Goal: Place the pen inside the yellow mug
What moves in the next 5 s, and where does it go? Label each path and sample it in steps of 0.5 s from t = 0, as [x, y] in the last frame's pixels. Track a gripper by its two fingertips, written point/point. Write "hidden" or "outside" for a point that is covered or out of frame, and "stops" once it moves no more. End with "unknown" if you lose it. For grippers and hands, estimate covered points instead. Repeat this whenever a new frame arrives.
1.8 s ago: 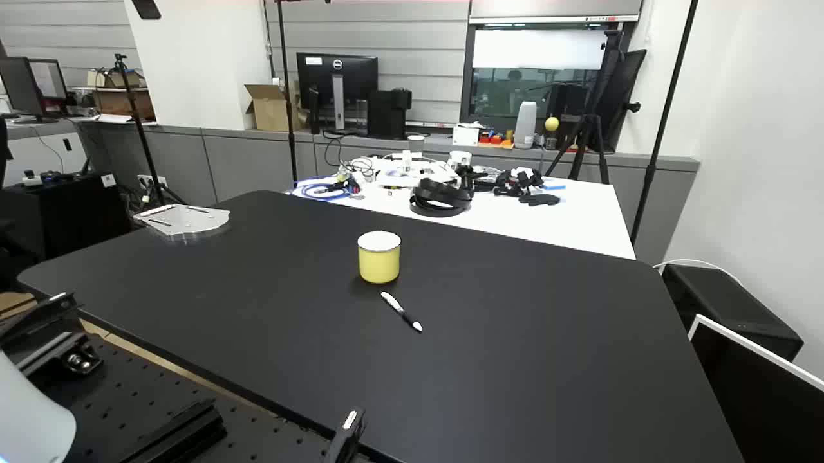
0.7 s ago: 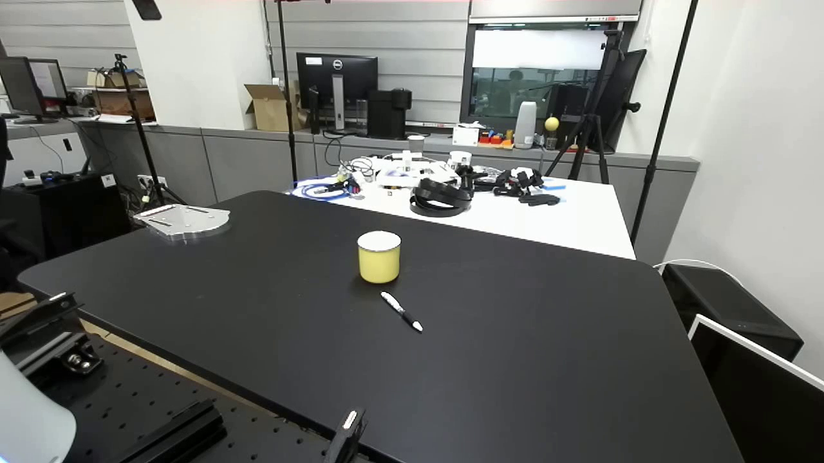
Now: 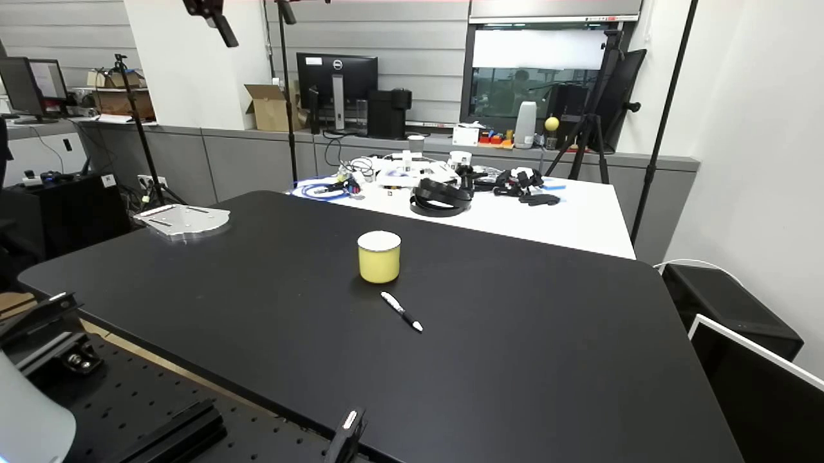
gripper: [290, 21]/[236, 43] [356, 71]/[301, 79] [385, 116]/[336, 115] [441, 152]/[396, 160] [440, 184]/[398, 193] [433, 192]/[390, 199] [431, 193]/[388, 201] [431, 216]/[389, 225] [428, 249]/[388, 259] [419, 266]/[380, 278] [412, 282]/[374, 295]

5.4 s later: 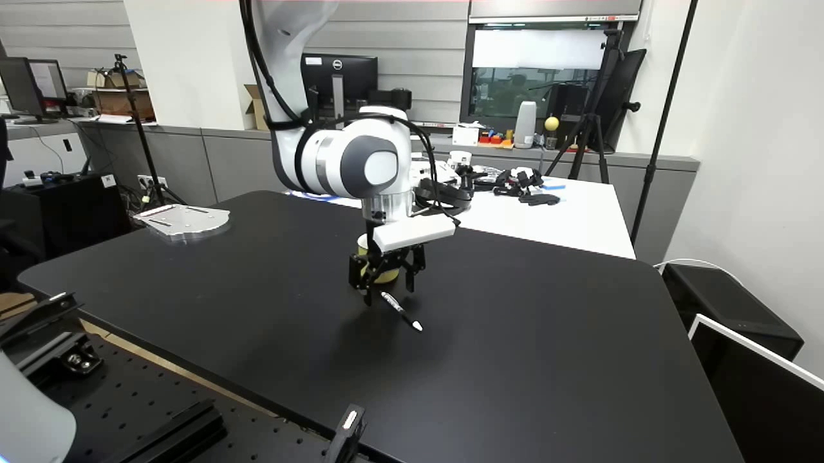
black and white pen: [402, 311] [404, 311] [406, 312] [419, 279] [413, 248] [401, 219] [389, 190] [383, 204] [380, 222] [378, 235] [382, 246]
gripper: [409, 289]/[371, 302] [404, 296]/[382, 304] [403, 300]/[396, 303] [418, 279]/[411, 280] [421, 212]/[413, 212] [404, 185]/[397, 185] [394, 176]/[387, 176] [388, 189]/[382, 189] [387, 208]/[381, 208] [383, 225]/[377, 224] [395, 228]/[372, 228]

